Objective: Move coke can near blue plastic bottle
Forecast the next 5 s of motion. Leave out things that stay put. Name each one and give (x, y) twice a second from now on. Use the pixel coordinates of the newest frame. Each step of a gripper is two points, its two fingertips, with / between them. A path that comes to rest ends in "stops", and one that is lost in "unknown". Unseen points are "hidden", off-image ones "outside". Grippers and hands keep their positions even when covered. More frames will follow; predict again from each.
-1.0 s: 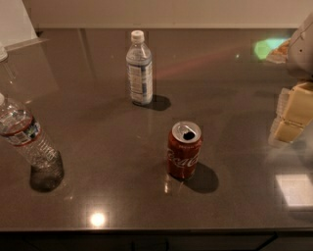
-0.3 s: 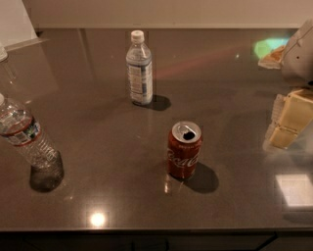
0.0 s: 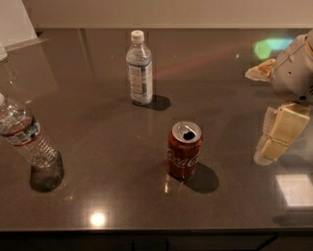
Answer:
red coke can: (184, 150) (184, 150) (184, 150) (184, 150) (184, 150) (183, 149) (182, 132) (182, 111) (180, 91) (176, 85) (172, 84)
robot gripper: (246, 75)/(259, 162) (223, 87)/(239, 173) (202, 95)/(219, 179) (189, 100)/(205, 181) (180, 107)/(193, 179) (172, 118)/(180, 168) (172, 109)/(174, 143) (174, 88)/(172, 120) (175, 68)/(169, 99) (171, 63)/(165, 91) (167, 63)/(161, 88)

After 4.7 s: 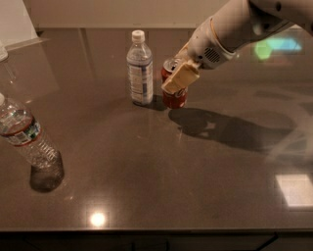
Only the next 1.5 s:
red coke can: (174, 83) (171, 84) (168, 86) (166, 86)
robot gripper: (169, 62)/(163, 88) (166, 63)/(160, 89) (164, 65)/(157, 89) (162, 66)/(156, 89)

